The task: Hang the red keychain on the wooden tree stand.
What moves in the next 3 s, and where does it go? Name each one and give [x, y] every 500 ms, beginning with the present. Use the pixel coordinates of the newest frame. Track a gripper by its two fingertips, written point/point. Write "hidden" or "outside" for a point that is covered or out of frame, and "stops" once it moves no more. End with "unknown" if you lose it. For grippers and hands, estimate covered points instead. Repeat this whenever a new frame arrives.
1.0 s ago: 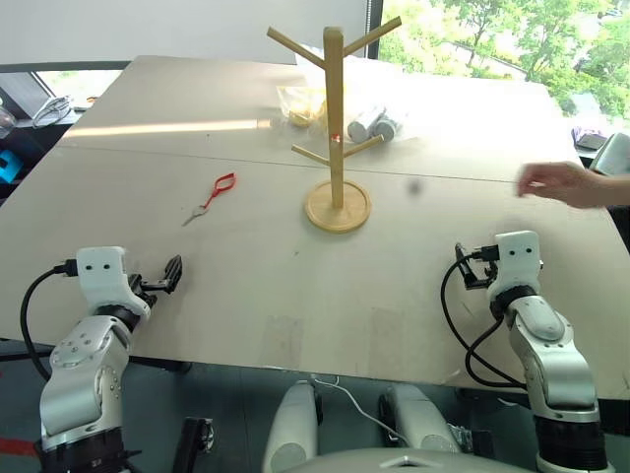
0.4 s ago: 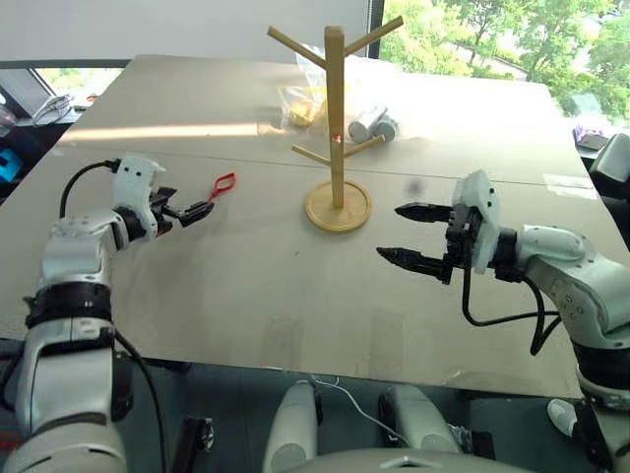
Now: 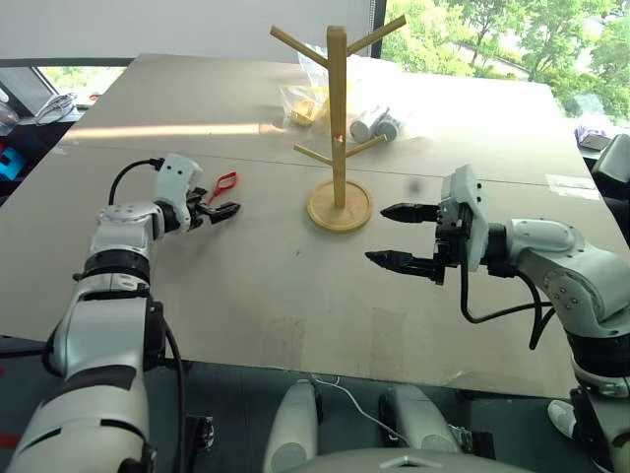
red keychain with key: [212, 197] [219, 198] [218, 181] [294, 151] [334, 149] [332, 156] [334, 157]
left gripper: [240, 206]/[208, 191] [227, 198]/[223, 194] [219, 182]/[217, 178] [289, 149]/[285, 143] [328, 148]/[324, 142] [324, 156]/[320, 151] [326, 159]/[323, 154]
right gripper: [365, 254]/[381, 212] [372, 249]/[389, 210] [385, 235]/[412, 198] [391, 231]/[423, 192] [400, 237]/[432, 195] [405, 237]/[438, 198] [406, 236]/[439, 196]

